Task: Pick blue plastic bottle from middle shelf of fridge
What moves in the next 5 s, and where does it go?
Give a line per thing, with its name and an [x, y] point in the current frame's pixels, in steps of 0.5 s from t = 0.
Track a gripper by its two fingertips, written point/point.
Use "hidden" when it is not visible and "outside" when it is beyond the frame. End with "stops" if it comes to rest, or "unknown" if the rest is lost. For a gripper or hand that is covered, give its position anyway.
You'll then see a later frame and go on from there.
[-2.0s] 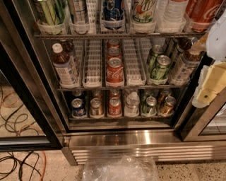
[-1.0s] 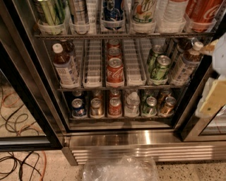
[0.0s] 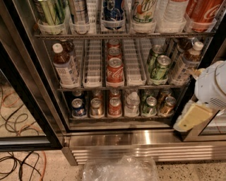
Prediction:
robot gripper: [177, 128]/[187, 71] [155, 122]/[178, 79] [145, 118]/[173, 84] [140, 116]/[170, 87] [126, 118]/[161, 107] [124, 115]/[162, 107] [124, 109]/[166, 106] [129, 94]/[170, 99] [150, 67]/[189, 81] [148, 75]/[191, 85] [146, 82]/[193, 88]

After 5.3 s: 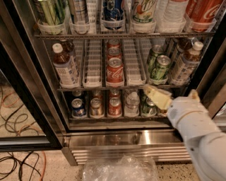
robot gripper: [145, 87]/[194, 90] [143, 84]/[193, 88] [144, 83]/[195, 87] [137, 88]/[186, 89] [139, 87]/[190, 88] [146, 81]/[198, 85] [149, 78]/[203, 84] [156, 76]/[210, 85] [158, 76]/[212, 85] [170, 74]/[201, 79] [173, 73]/[198, 77]

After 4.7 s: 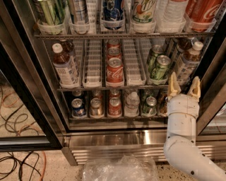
robot gripper: [174, 73]/[197, 77] [171, 73]/[198, 77] [165, 72]/[198, 77] [168, 69]/[199, 75] [173, 65]/[198, 70] [173, 62]/[200, 69] [171, 58]/[199, 65] [171, 57]/[199, 65] [172, 57]/[198, 65] [174, 58]/[197, 65] [174, 58]/[197, 65]

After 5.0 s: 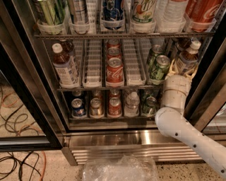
blue-labeled plastic tea bottle: [185, 62] [186, 65] [187, 66] [188, 67] [190, 65] [192, 60] [194, 56] [193, 67] [191, 77] [188, 86] [180, 93]
robot gripper: [174, 58]/[197, 65] [176, 59]/[198, 66] [177, 59]/[199, 68] [178, 59]/[201, 68] [180, 58]/[203, 65] [182, 54]/[206, 60] [182, 53]/[208, 58] [180, 65]/[207, 67] [178, 76]/[206, 76] [174, 87]/[202, 84] [166, 95]/[194, 90]

